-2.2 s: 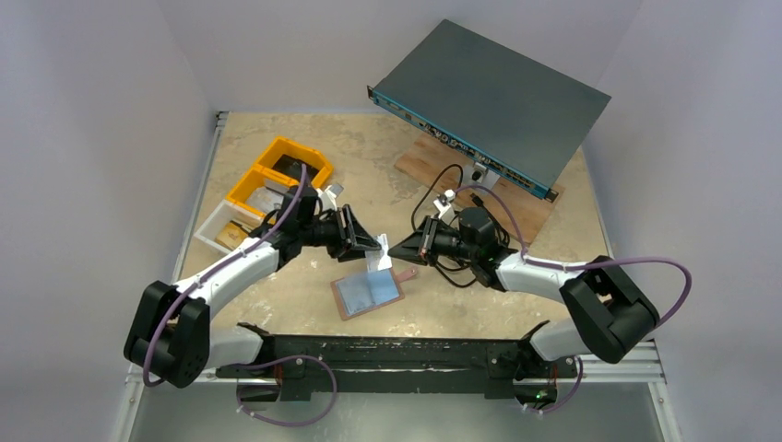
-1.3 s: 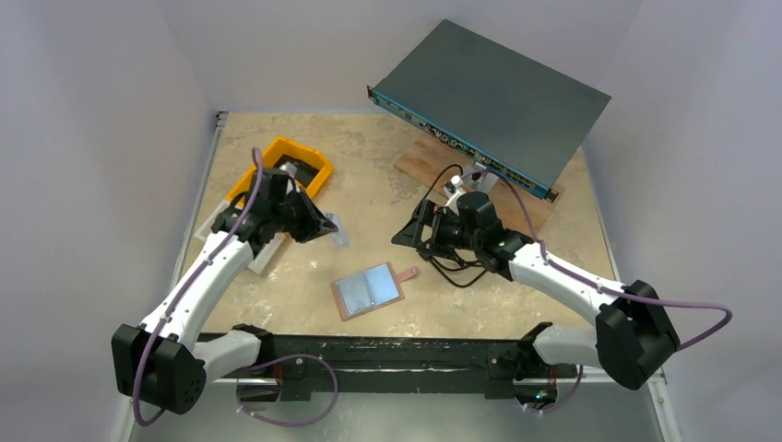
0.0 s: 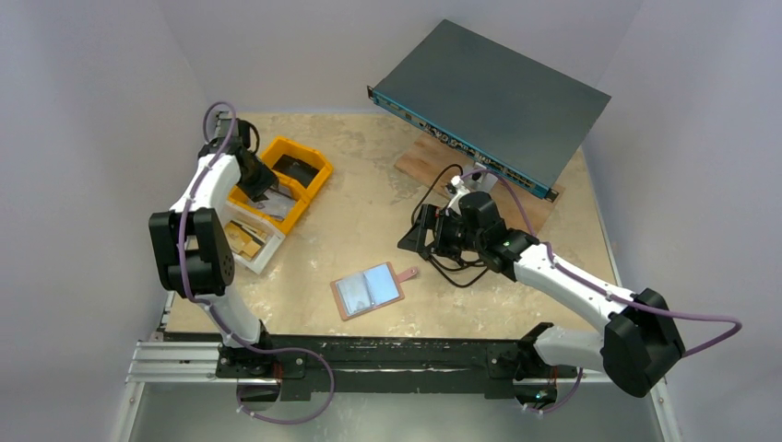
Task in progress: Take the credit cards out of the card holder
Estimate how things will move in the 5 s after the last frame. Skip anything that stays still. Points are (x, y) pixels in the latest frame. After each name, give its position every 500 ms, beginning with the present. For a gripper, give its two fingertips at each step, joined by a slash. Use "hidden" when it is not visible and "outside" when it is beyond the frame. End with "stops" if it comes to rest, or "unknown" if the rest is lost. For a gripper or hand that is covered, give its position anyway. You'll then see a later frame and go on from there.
robot's left gripper: (267, 197)/(276, 189) (284, 212)/(306, 198) (293, 263)/(315, 251) (302, 281)/(322, 269) (335, 284)/(346, 280) (350, 289)/(358, 286) (357, 288)/(361, 287) (359, 288)/(360, 288) (369, 282)/(370, 282) (365, 272)/(365, 272) (334, 267)/(335, 266)
robot's right gripper: (399, 243)/(426, 248) (375, 266)/(405, 262) (353, 283)/(373, 276) (355, 286)/(368, 281) (363, 283)/(366, 282) (365, 283)/(367, 283) (366, 283)/(368, 284) (370, 279)/(379, 280) (382, 275)/(393, 275) (374, 279)/(386, 277) (364, 286)/(376, 282)

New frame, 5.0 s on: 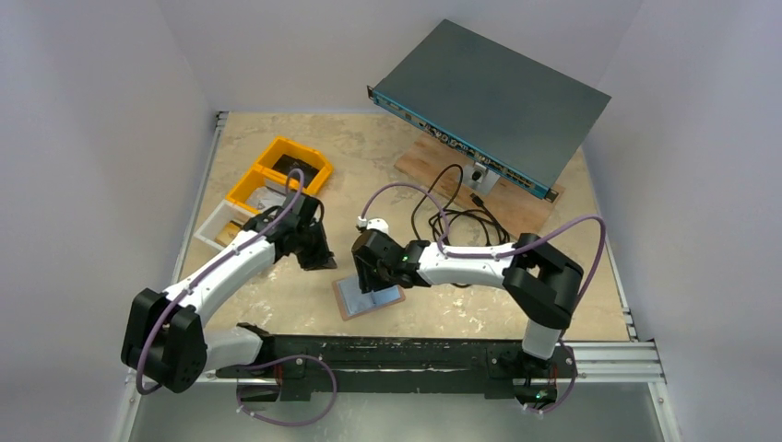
robot's left gripper: (334, 265)/(335, 265) (340, 279)/(341, 279) (347, 287)/(355, 285) (355, 287)/(360, 285) (361, 277)/(361, 277) (386, 275)/(393, 274) (354, 258)/(367, 254) (341, 279)/(346, 277) (344, 280)/(346, 279) (342, 281)/(343, 281) (353, 283)/(354, 283)
robot's right gripper: (362, 285)/(375, 281) (372, 287)/(374, 287) (372, 287)/(374, 287) (372, 287)/(373, 287) (372, 277)/(383, 276) (387, 264)/(400, 263) (380, 268)/(392, 267) (362, 284)/(373, 282) stops

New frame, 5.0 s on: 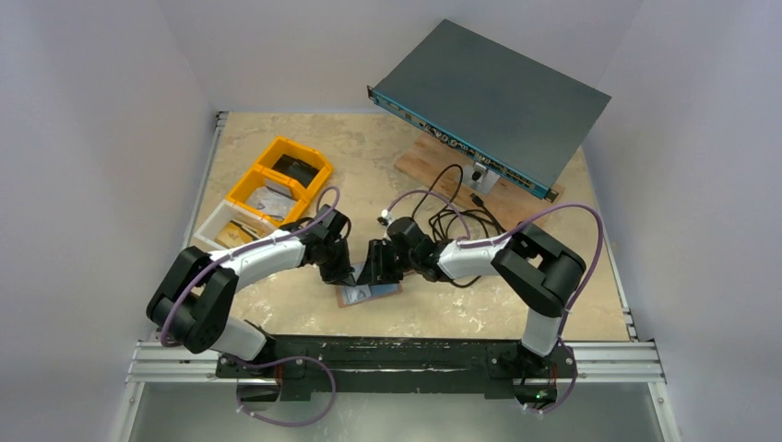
silver credit card: (356, 284) (356, 284) (356, 284) (360, 284) (362, 284) (363, 284) (365, 284) (366, 284) (369, 283) stops
robot's right gripper: (359, 283)/(368, 283) (362, 283)/(370, 284) (362, 283)/(370, 284) (363, 284)/(369, 285) (368, 285)/(371, 286) (372, 288)/(373, 289) (376, 287)/(377, 288) (378, 285)/(380, 287) (378, 285)/(379, 286) (387, 282)/(388, 282) (377, 277)/(380, 279)

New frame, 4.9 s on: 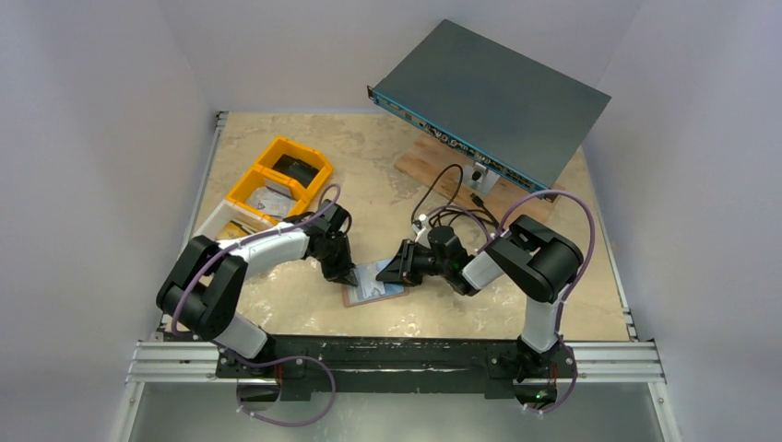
silver credit card: (373, 282) (373, 282) (388, 276) (390, 270) (380, 258) (371, 248) (363, 248) (297, 205) (280, 203) stops
robot's left gripper: (355, 283)/(356, 283) (355, 283)/(356, 283) (354, 282)/(355, 282) (340, 269)/(357, 265) (347, 252)/(365, 245) (363, 247)/(371, 242) (361, 244)/(362, 243) (296, 199)/(297, 198) (272, 193)/(273, 192) (271, 184)/(271, 183) (274, 184)/(274, 183)
robot's right gripper: (377, 276)/(381, 279) (380, 278)/(381, 279) (395, 273)/(396, 273) (396, 265)/(397, 266) (387, 250)/(388, 250) (378, 244)/(379, 245) (380, 236)/(394, 245) (390, 240)/(412, 246) (395, 241)/(417, 247) (397, 243)/(420, 249) (398, 246)/(422, 251)

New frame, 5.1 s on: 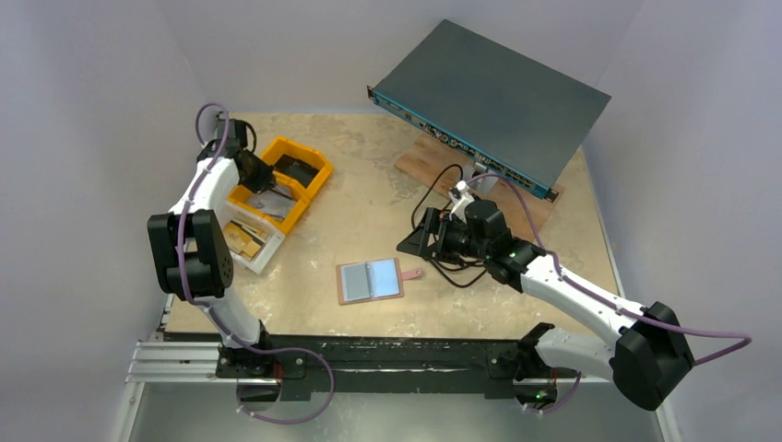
robot's left gripper: (274, 184)/(275, 184) (268, 190)/(269, 189) (261, 197)/(273, 180) (277, 212)/(296, 195) (285, 253)/(305, 239) (296, 264)/(315, 251) (334, 278)/(348, 272) (349, 275)/(359, 271) (355, 270)/(355, 270) (351, 270)/(352, 270) (370, 268)/(376, 265)
robot's right gripper: (399, 246)/(422, 251) (399, 246)/(422, 252) (399, 247)/(422, 253) (366, 265)/(394, 262) (349, 281)/(369, 275) (357, 279)/(364, 277) (363, 279)/(366, 278) (363, 279)/(365, 278) (363, 279)/(365, 278) (366, 279)/(378, 277) (379, 264)/(392, 263)

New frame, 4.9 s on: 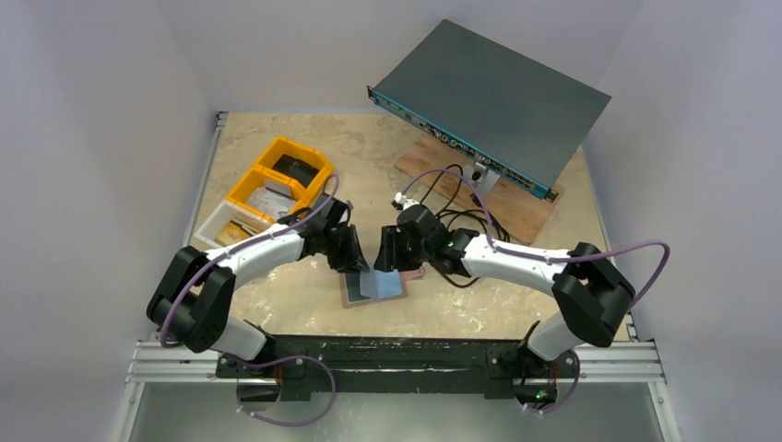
robot's left gripper: (365, 270)/(369, 269) (383, 268)/(393, 264) (361, 258)/(373, 253) (341, 277)/(346, 276) (345, 278)/(347, 277) (348, 282)/(349, 281) stops
robot's right gripper: (376, 266)/(389, 265) (392, 263)/(406, 263) (379, 273)/(392, 271) (362, 283)/(374, 282) (361, 279)/(372, 279) (361, 281)/(371, 281) (364, 279)/(373, 280) (371, 281)/(376, 284) (374, 283)/(376, 284) stops

